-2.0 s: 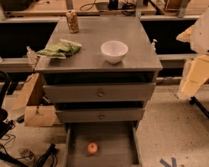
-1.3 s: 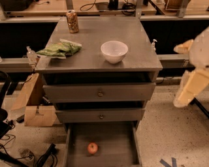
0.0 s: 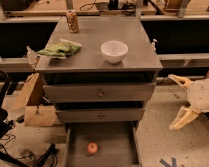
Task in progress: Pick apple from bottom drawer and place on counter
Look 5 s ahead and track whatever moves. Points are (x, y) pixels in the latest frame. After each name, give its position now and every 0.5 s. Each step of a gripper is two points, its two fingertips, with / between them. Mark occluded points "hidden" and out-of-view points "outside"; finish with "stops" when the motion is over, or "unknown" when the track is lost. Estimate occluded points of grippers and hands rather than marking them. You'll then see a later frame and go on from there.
robot gripper: (169, 76)/(170, 128) (165, 79)/(165, 130) (155, 89)/(153, 136) (143, 99)/(141, 140) (136, 106)/(134, 144) (135, 110)/(134, 147) (132, 114)/(132, 149) (125, 121)/(123, 154) (117, 128)/(115, 159) (111, 133)/(109, 163) (105, 136)/(103, 164)

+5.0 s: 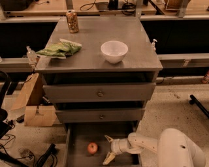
red apple: (92, 148) (92, 148) (92, 148) (92, 148) (91, 147) (91, 146) (92, 146) (101, 143) (108, 137) (111, 128) (111, 121)
robot gripper: (105, 136)/(103, 164) (103, 136)/(101, 164) (98, 135)/(97, 163) (93, 136)/(92, 160) (89, 140)/(88, 155) (88, 140)/(87, 154) (89, 141)/(89, 154) (97, 136)/(98, 151) (103, 129)/(105, 147) (106, 121)/(108, 139) (105, 114)/(106, 132)

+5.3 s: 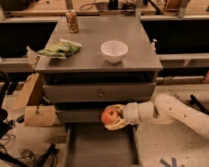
red apple: (110, 117) (111, 95) (111, 74) (112, 43) (113, 33) (114, 25) (118, 17) (121, 20) (125, 23) (122, 30) (120, 35)
robot gripper: (105, 109)/(105, 127) (106, 87)/(105, 106) (107, 66)/(104, 85) (111, 36)/(106, 56) (112, 27)/(107, 46) (113, 21)/(107, 37) (117, 14)/(111, 27) (120, 16)/(114, 28) (123, 19)/(118, 28) (121, 26)/(115, 35) (118, 31)/(113, 40)

